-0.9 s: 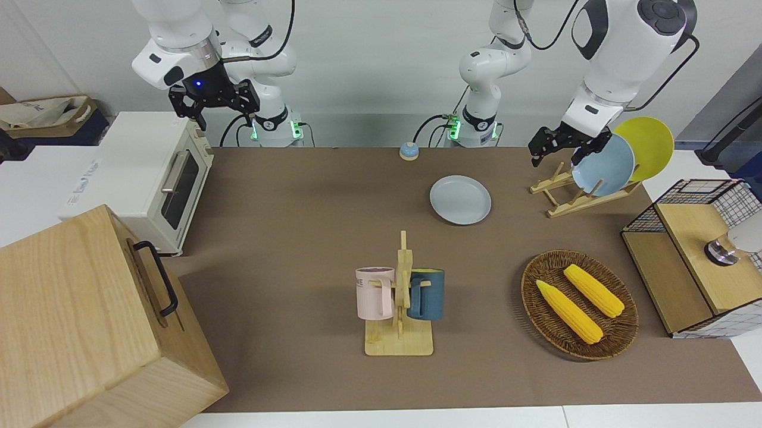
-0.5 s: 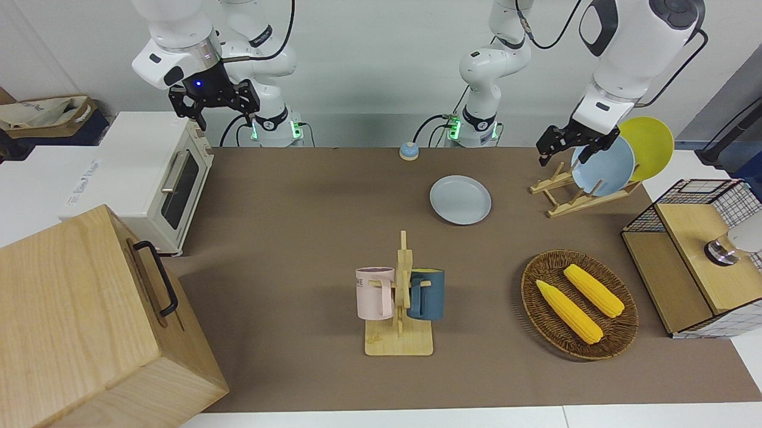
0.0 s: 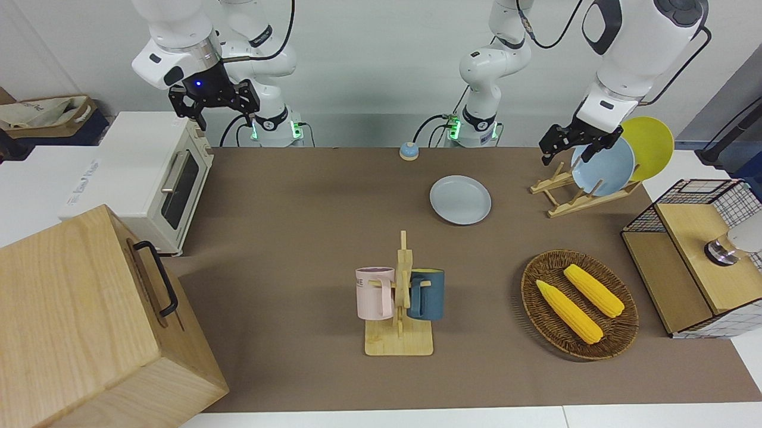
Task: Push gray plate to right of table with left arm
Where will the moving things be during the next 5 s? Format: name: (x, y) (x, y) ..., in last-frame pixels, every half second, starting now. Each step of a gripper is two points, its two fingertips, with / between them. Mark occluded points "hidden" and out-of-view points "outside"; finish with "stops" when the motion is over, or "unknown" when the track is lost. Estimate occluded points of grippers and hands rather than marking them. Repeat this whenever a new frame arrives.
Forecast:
gray plate: (461, 200) (461, 200) (461, 200) (461, 200) (461, 200) (461, 200) (461, 200) (460, 203) (459, 204) (433, 209) (401, 212)
robot's left gripper: (546, 162)/(582, 159) (545, 160)/(581, 157) (539, 162)/(575, 158) (513, 177)/(544, 173) (490, 191)/(518, 187) (480, 197)/(507, 193) (477, 202)/(497, 200) (486, 202)/(487, 202) (485, 202)/(486, 202) (461, 205)/(461, 205) (421, 204)/(421, 204)

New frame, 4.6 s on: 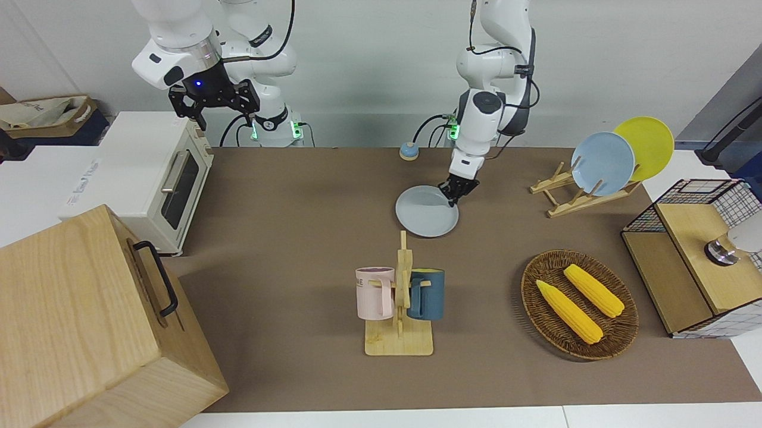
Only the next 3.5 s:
gray plate: (427, 210) (395, 212) (362, 214) (347, 216) stops
robot's left gripper: (453, 205)/(454, 205) (415, 205)/(416, 205) (385, 206)/(385, 206) (371, 205)/(372, 205) (362, 212)/(374, 206) (365, 214)/(390, 202) (394, 209)/(422, 199) (446, 203)/(478, 199)

